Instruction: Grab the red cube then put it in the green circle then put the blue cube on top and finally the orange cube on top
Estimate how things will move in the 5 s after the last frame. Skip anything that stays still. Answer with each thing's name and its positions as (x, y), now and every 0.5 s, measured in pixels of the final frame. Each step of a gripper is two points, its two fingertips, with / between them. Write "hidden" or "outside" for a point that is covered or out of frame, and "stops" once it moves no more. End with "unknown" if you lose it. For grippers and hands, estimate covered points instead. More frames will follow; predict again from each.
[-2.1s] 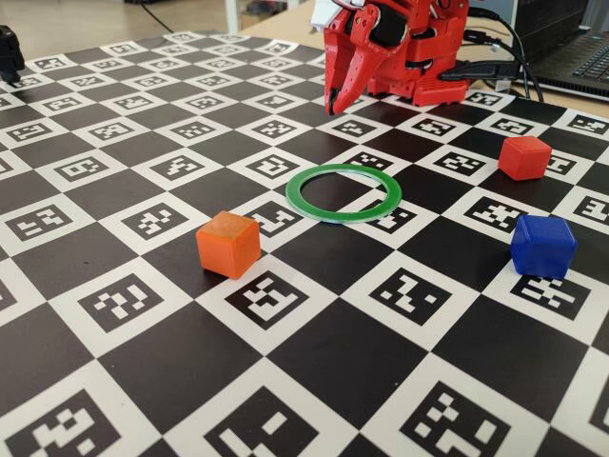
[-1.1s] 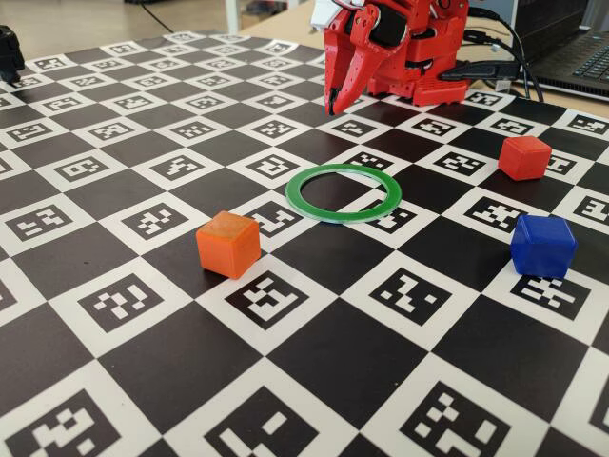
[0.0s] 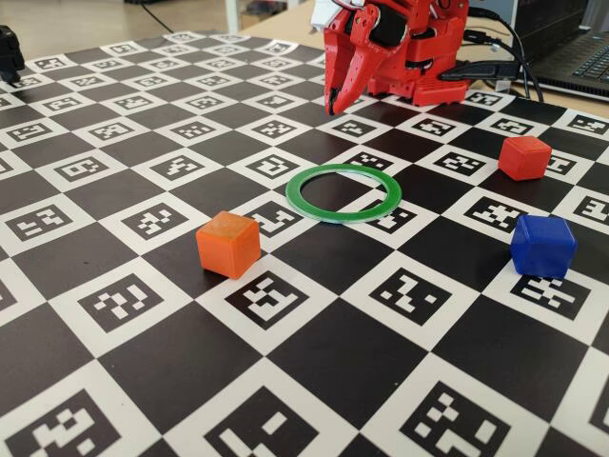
red cube: (524, 158) (524, 158) (524, 158) (524, 158) (524, 158) (524, 158) (524, 158) (524, 158) (524, 158) (523, 157) (506, 126)
red robot gripper: (336, 113)/(329, 114) (345, 80)/(339, 81) (353, 46)/(348, 47) (413, 29)/(396, 35) (506, 25)/(470, 37) (579, 34)/(528, 48) (573, 99)/(523, 94) (566, 163)/(519, 139) (553, 181)/(515, 154) (538, 180)/(514, 156) (517, 147)/(499, 126)

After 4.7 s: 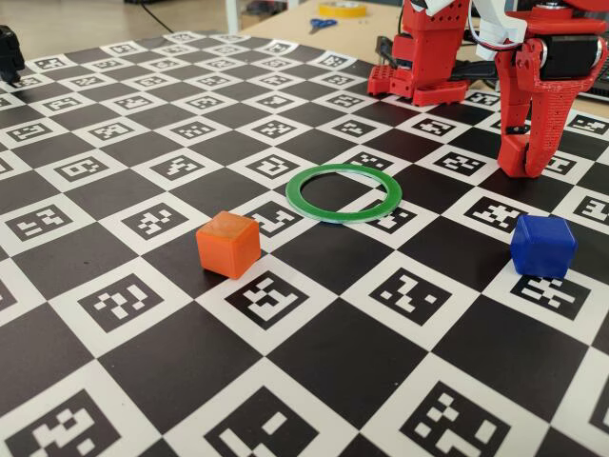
red cube: (521, 156) (496, 105) (471, 54) (409, 45) (377, 105) (371, 147) (351, 165) (343, 174) stops
red robot gripper: (533, 177)/(514, 156) (506, 126)/(490, 107) (479, 75)/(465, 57) (402, 63)/(414, 48) (355, 124)/(389, 105) (351, 165)/(382, 146) (332, 183)/(363, 163) (324, 192)/(355, 172) (324, 193)/(355, 173) (321, 193)/(356, 171) (312, 189)/(359, 164)

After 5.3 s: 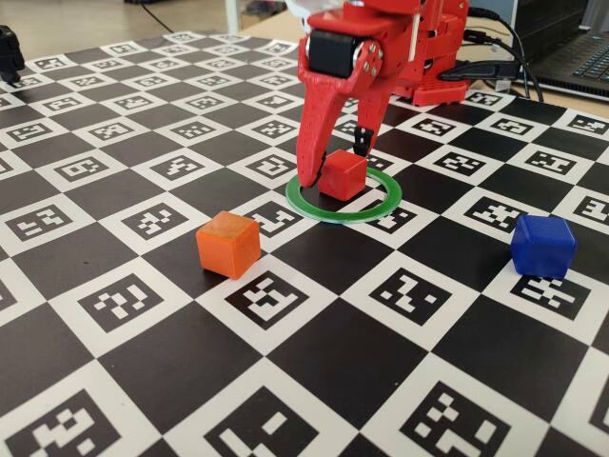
blue cube: (543, 247) (543, 247) (543, 247) (543, 247) (543, 247) (543, 247) (543, 247) (542, 249) (541, 250) (537, 247) (524, 220)
red robot gripper: (306, 187)/(361, 159) (338, 127)/(388, 107) (418, 125)/(441, 104) (528, 163)/(512, 132) (597, 214)/(556, 170) (590, 264)/(553, 209) (579, 287)/(547, 229) (572, 289)/(544, 234) (565, 292)/(541, 239) (552, 274)/(536, 237) (536, 246)/(523, 211)

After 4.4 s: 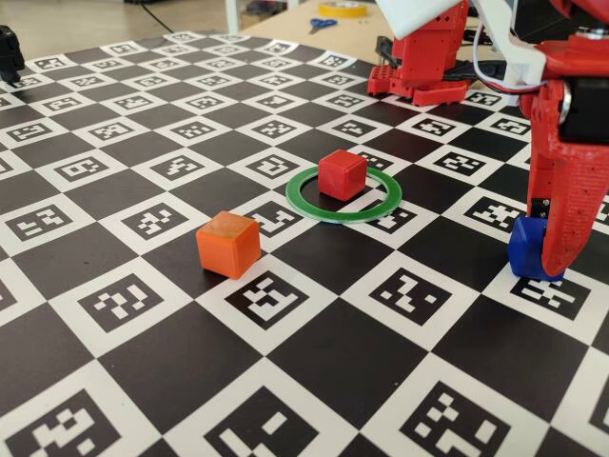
blue cube: (539, 248) (533, 240) (488, 139) (376, 83) (350, 90) (345, 114) (341, 138) stops
red robot gripper: (553, 276)/(538, 239) (546, 268)/(532, 230) (497, 160)/(489, 131) (366, 93)/(391, 77) (336, 99)/(367, 85) (331, 123)/(363, 109) (325, 148)/(358, 132) (325, 149)/(358, 134) (321, 134)/(357, 121) (308, 92)/(352, 88) (296, 49)/(344, 58)

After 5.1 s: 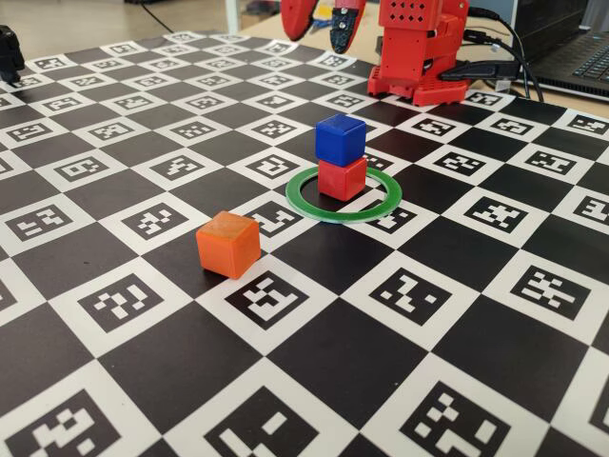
orange cube: (228, 245) (228, 245) (228, 245) (228, 245) (228, 245) (228, 245) (240, 231) (250, 202) (261, 173) (294, 45) (330, 4)
red robot gripper: (293, 40)/(340, 53) (246, 115)/(304, 111) (211, 181)/(277, 162) (196, 232)/(264, 201) (184, 273)/(253, 234) (185, 273)/(251, 236) (216, 262)/(255, 232) (227, 232)/(265, 204) (238, 202)/(275, 175) (265, 66)/(310, 54) outside

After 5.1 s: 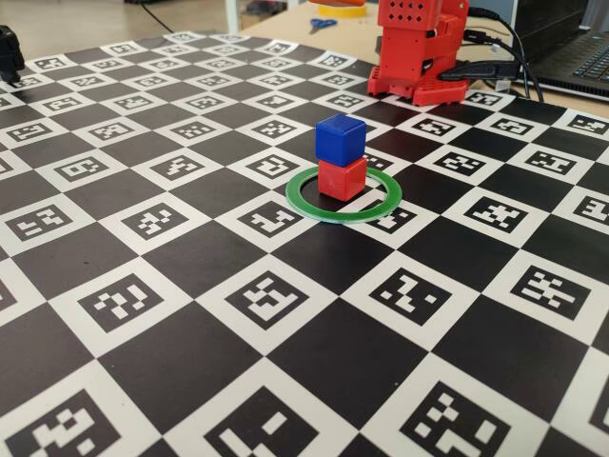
orange cube: (338, 0) (358, 38) (352, 72) (351, 92) (350, 98) (346, 100) stops
red robot gripper: outside (337, 65)/(377, 51) (327, 92)/(367, 79) (328, 112)/(366, 96) (330, 118)/(366, 103) (325, 121)/(363, 105) (324, 120)/(366, 106) (323, 120)/(369, 107) (324, 103)/(374, 96) (329, 10)/(379, 34) outside

